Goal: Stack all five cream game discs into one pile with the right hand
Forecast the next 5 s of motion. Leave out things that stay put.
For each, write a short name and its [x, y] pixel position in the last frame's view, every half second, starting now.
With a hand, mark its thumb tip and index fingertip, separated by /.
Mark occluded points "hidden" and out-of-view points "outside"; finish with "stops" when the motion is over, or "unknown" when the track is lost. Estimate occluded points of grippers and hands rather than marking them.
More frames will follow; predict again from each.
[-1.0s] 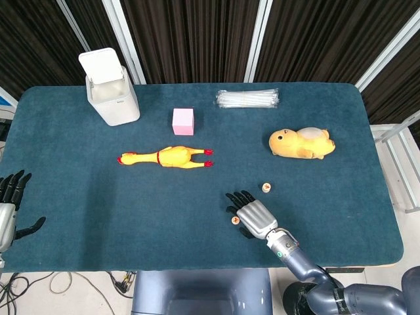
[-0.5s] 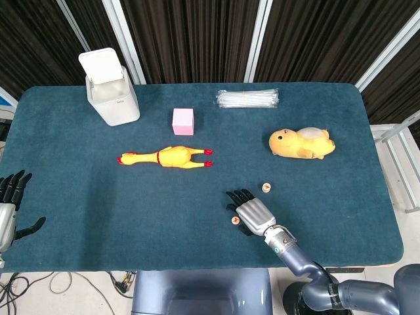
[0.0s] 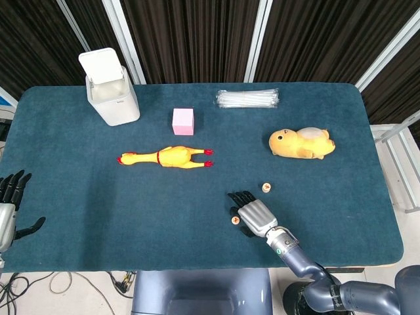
cream game disc with red character: [235, 220] [236, 221] [237, 222] [237, 222] [237, 224] [240, 219] [255, 197] [265, 184] [268, 185] stops
right robot hand: [241, 228]/[232, 215] [239, 226]/[232, 216] [239, 226]/[234, 217] [240, 226]/[234, 217] [240, 228]/[235, 219] [243, 222]/[238, 214] [258, 201]/[253, 193] [268, 188]/[264, 180] stops

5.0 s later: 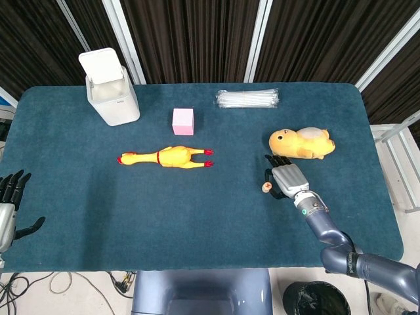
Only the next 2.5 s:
right robot hand: [270, 190]/[267, 181] [270, 190]/[268, 181] [271, 190]/[267, 181] [281, 184]/[274, 155] [314, 200]/[312, 161] [343, 218]/[346, 178]

